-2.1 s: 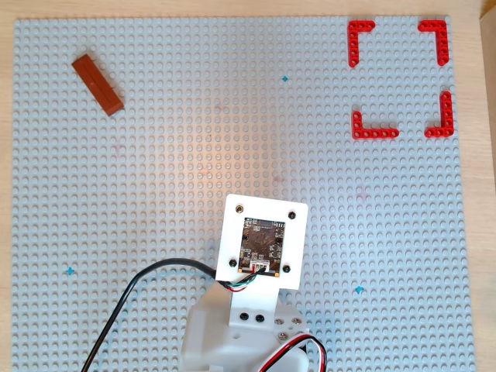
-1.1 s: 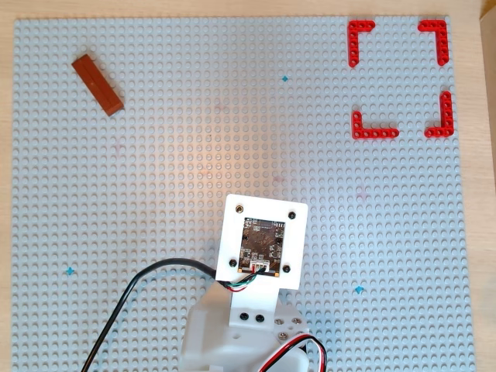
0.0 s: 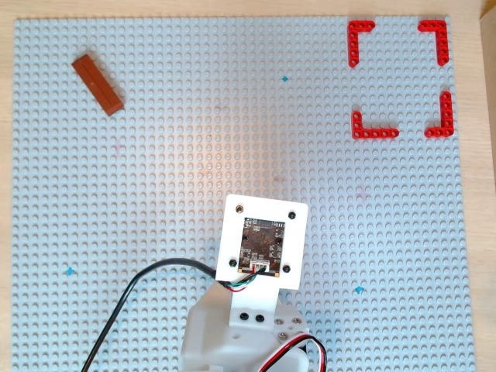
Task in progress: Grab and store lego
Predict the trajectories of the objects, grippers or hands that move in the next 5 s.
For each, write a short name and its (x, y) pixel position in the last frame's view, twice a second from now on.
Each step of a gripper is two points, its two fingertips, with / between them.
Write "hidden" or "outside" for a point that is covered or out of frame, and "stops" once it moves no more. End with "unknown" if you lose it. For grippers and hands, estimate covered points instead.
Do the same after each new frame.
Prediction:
white robot gripper: (243, 270)/(254, 270) (236, 270)/(247, 271) (219, 276)/(230, 277) (143, 168)/(156, 165) (83, 98)/(102, 88) (69, 86)/(97, 70) (68, 87)/(101, 66) (73, 89)/(108, 67) (80, 90)/(112, 72) (80, 87)/(96, 76) (84, 82)/(101, 71)

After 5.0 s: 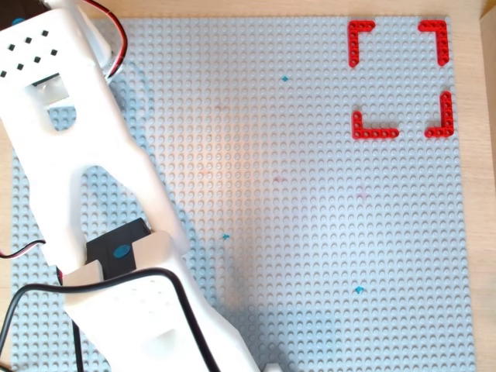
brown lego brick: hidden hidden (286, 79) hidden hidden hidden hidden (400, 81) stops
white robot gripper: (84, 82)/(101, 71) (90, 65)/(107, 55) (216, 71)/(234, 66) (346, 84)/(364, 81) (391, 85)/(409, 83) (390, 83)/(409, 80) (389, 81)/(421, 80) (373, 68)/(410, 68) (293, 144)/(320, 146) (269, 196)/(290, 198) (260, 243)/(276, 244)

